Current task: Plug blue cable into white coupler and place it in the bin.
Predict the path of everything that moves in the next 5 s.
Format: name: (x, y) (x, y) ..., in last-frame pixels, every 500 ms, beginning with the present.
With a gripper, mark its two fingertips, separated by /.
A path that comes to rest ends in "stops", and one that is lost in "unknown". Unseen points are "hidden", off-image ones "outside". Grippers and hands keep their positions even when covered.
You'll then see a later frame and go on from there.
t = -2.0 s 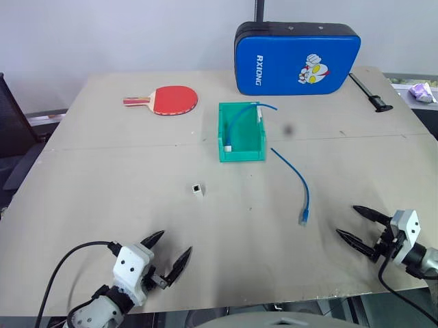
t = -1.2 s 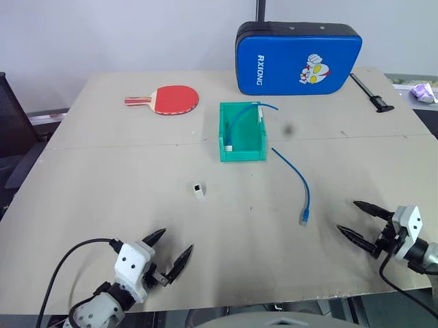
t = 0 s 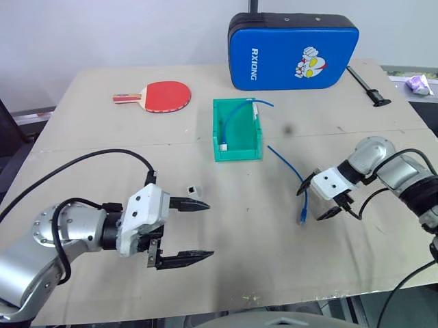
blue network cable: (302, 182) (313, 187) (289, 186) (283, 179) (283, 179) (283, 179) (290, 170) (297, 161) (308, 153) (305, 152) (333, 133)
left gripper: (210, 207)/(214, 252) (209, 205)/(215, 249) (207, 195)/(214, 236) (196, 180)/(209, 213) (227, 161)/(234, 190) (247, 169)/(248, 192) (263, 170)/(264, 185) (279, 171)/(280, 177) (287, 170)/(288, 172) (282, 162)/(286, 172) (183, 131)/(211, 145)
right gripper: (317, 219)/(297, 195) (300, 207)/(298, 204) (267, 199)/(265, 195) (260, 184)/(261, 159) (284, 206)/(296, 177) (292, 219)/(310, 194) (286, 193)/(299, 175) (281, 166)/(288, 156) (282, 153)/(285, 150) (281, 151)/(284, 148) (304, 131)/(307, 128)

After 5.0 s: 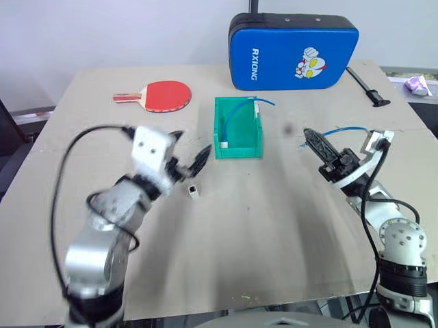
blue network cable: (333, 133) (320, 130) (318, 132) (317, 133) (305, 132) (271, 126) (272, 132) (271, 134) (268, 135) (264, 137) (256, 134)
white coupler: (196, 191) (196, 191) (196, 191) (195, 187) (201, 182) (246, 176) (248, 179) (249, 180) hidden hidden hidden
left gripper: (183, 131)/(211, 145) (178, 182)/(205, 191) (186, 184)/(211, 191) (190, 187)/(201, 187) (196, 183)/(207, 184) (242, 174)/(250, 179) (244, 176)/(251, 181) (244, 177)/(251, 182) (244, 178)/(252, 183) (244, 178)/(252, 183) (240, 178)/(248, 184)
right gripper: (304, 131)/(307, 128) (287, 130)/(292, 127) (284, 133)/(288, 131) (284, 134)/(288, 131) (268, 139)/(272, 135) (232, 150)/(236, 145) (238, 158)/(242, 152) (239, 161)/(243, 156) (237, 163)/(241, 159) (238, 166)/(240, 162) (235, 167)/(238, 163)

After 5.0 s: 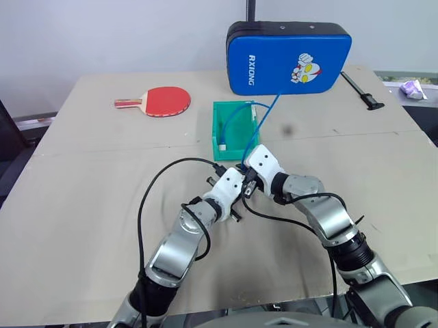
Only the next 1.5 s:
blue network cable: (256, 134) (264, 99) (273, 55) (238, 81)
white coupler: hidden hidden (235, 121) (223, 137)
left gripper: (240, 178)/(248, 184) (218, 170)/(231, 176) (190, 159)/(209, 165) (181, 152)/(201, 160)
right gripper: (235, 167)/(238, 163) (232, 137)/(235, 132) (227, 100)/(231, 94) (213, 108)/(229, 92)

